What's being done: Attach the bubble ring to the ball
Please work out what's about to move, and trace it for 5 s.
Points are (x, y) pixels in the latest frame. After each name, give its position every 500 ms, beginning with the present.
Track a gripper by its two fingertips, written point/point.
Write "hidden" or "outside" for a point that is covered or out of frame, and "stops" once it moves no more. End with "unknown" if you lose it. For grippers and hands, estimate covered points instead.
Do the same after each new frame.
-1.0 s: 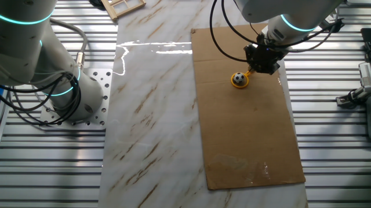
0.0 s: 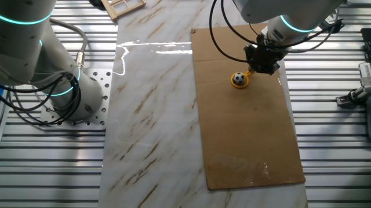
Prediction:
gripper: (251, 71)/(251, 71) (251, 71)/(251, 71) (251, 71)/(251, 71) (251, 71)/(251, 71) (251, 71)/(251, 71) (251, 71)/(251, 71) (251, 71)/(251, 71) (251, 71)/(251, 71) (251, 71)/(251, 71) (254, 80)/(254, 80) (262, 98)/(262, 98)

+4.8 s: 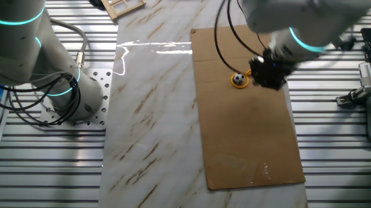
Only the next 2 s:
gripper: (257, 88)/(257, 88) (262, 99)/(262, 99) (262, 99)/(262, 99) (262, 101)/(262, 101) (270, 119)/(270, 119)

